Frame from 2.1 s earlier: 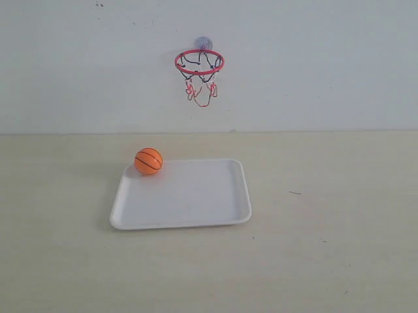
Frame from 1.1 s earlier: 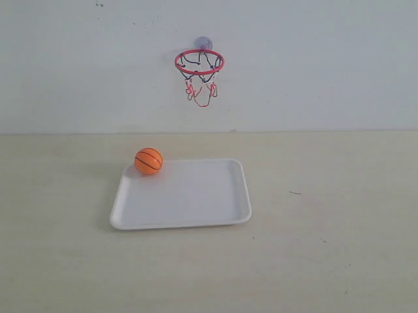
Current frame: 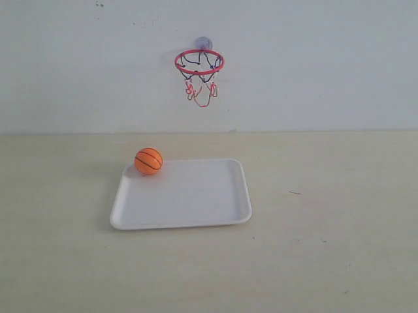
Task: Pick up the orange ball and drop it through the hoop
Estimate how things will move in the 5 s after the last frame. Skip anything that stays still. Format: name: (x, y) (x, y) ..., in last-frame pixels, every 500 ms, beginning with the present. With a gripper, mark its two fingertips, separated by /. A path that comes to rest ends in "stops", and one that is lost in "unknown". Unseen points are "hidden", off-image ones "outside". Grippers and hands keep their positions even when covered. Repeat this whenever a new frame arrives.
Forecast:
small orange basketball: (148, 161) (148, 161) (148, 161) (148, 161) (148, 161) (148, 161) (148, 161) (150, 162) (147, 139) (135, 107) (142, 52)
robot's left gripper: outside (61, 165)/(63, 165) (120, 94)/(123, 94) (114, 109)/(116, 109) (126, 144)/(138, 146) (133, 149)/(166, 152) (135, 156)/(166, 160) (140, 160)/(161, 162) (138, 145)/(159, 147) (121, 109)/(143, 114) (132, 49)/(153, 57)

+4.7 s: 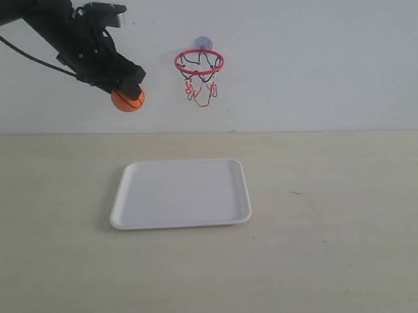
small orange basketball: (128, 95) (152, 23) (154, 25) (159, 26) (168, 28) (178, 30) (184, 33) (190, 37) (200, 68) (250, 128) (297, 148)
robot's left gripper: (117, 90)/(139, 96) (139, 17)/(162, 22) (141, 25)/(157, 21) (151, 29)/(166, 23) (160, 11)/(178, 6) (170, 28)/(186, 23) (177, 32)/(192, 26) (178, 39)/(193, 34) (175, 44)/(197, 34) (176, 42)/(193, 34) (142, 46)/(143, 45)

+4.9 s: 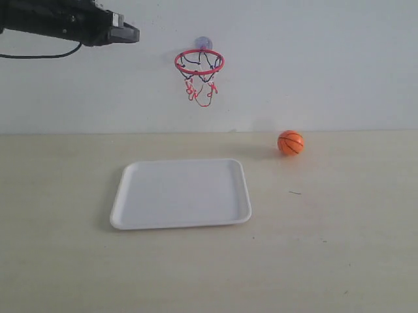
small orange basketball: (291, 143) (320, 171) (350, 198) (336, 222) (306, 244) (261, 239) (217, 232) (219, 243) (234, 246) (251, 246) (257, 245)
robot's left gripper: (140, 34)/(141, 34) (150, 110)/(152, 110) (111, 193)/(112, 194) (3, 149)/(6, 147) outside outside stops

